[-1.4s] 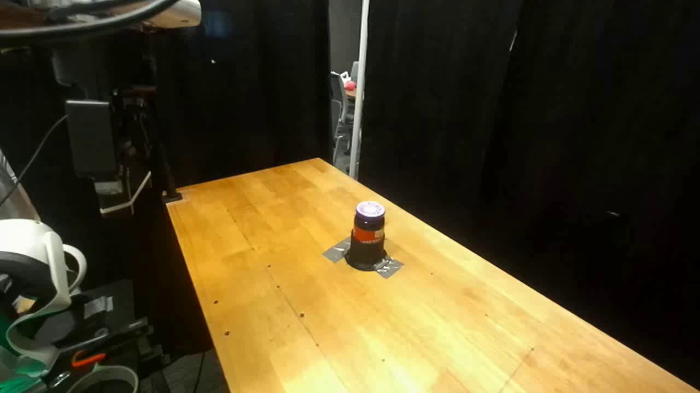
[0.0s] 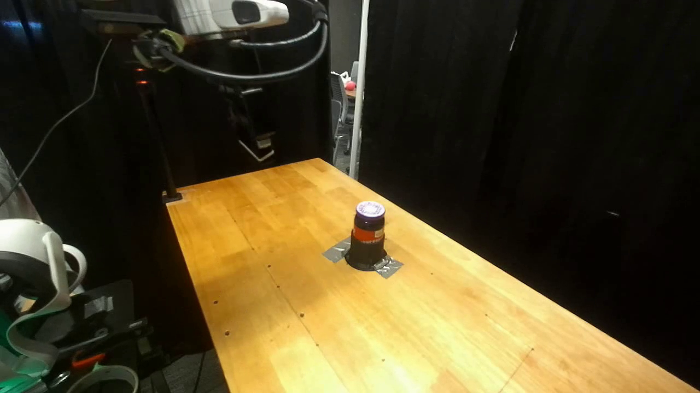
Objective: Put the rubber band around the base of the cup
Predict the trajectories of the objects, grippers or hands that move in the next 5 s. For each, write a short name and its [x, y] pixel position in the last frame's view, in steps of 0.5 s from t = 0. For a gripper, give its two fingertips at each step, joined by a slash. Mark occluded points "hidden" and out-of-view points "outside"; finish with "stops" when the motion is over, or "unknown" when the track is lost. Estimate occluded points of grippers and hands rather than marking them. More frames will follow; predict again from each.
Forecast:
pale rubber band: [257, 154] [300, 162] [342, 170] [366, 187] [376, 202] [376, 212] [378, 216] [375, 217] [371, 217] [361, 218] [350, 219]
gripper: [268, 161]/[251, 148] [325, 165]/[301, 154] [355, 178]/[333, 167] [379, 196]/[357, 184] [389, 211]/[367, 197] [386, 223]/[366, 207] [387, 228]/[368, 211] [392, 236]/[376, 218] [385, 230]/[369, 212] [353, 241]/[339, 221] [347, 241]/[338, 225]

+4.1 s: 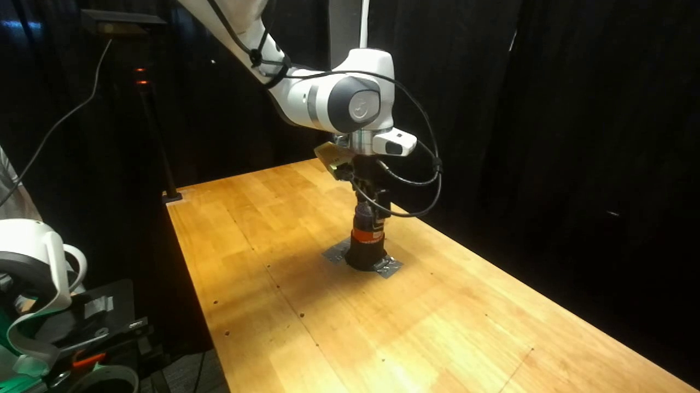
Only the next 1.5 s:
pale rubber band: [370, 217] [358, 218] [347, 219] [336, 219]
gripper: [378, 230]/[363, 211] [348, 244]/[335, 223] [346, 239]/[339, 225] [343, 219]/[343, 219]

